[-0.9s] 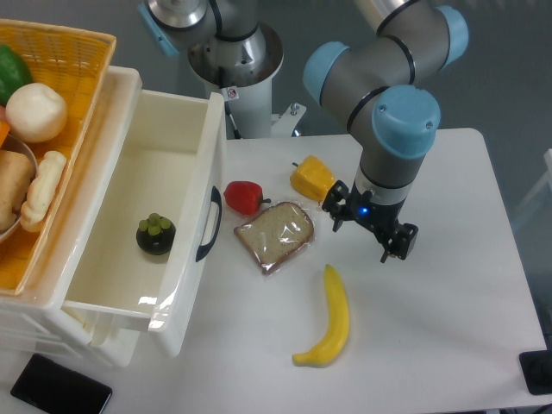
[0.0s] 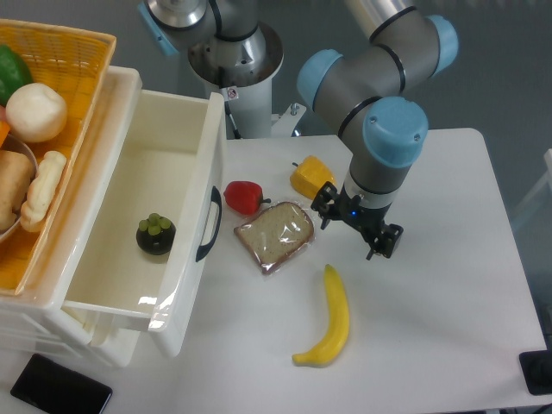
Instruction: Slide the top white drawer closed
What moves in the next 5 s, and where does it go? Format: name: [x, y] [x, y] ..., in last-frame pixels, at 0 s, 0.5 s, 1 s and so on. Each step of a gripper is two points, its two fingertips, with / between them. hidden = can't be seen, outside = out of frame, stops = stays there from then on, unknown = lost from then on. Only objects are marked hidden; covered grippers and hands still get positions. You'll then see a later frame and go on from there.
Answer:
top white drawer with black handle: [148, 216] [148, 216] [148, 216] [148, 216] [145, 215] [142, 215] [134, 213] [116, 211] [98, 209] [92, 207] [91, 207]
dark mangosteen with green cap: [155, 235] [155, 235] [155, 235] [155, 235] [152, 235] [149, 234] [140, 231] hidden hidden hidden hidden
gripper: [368, 254]/[326, 227] [328, 245]/[304, 229] [274, 231]/[274, 231] [258, 230]/[258, 230] [235, 227]/[235, 227] [219, 227]/[219, 227] [207, 219]/[207, 219] [181, 218]/[181, 218] [157, 217]/[157, 217] [147, 215]/[147, 215] [219, 241]/[174, 212]

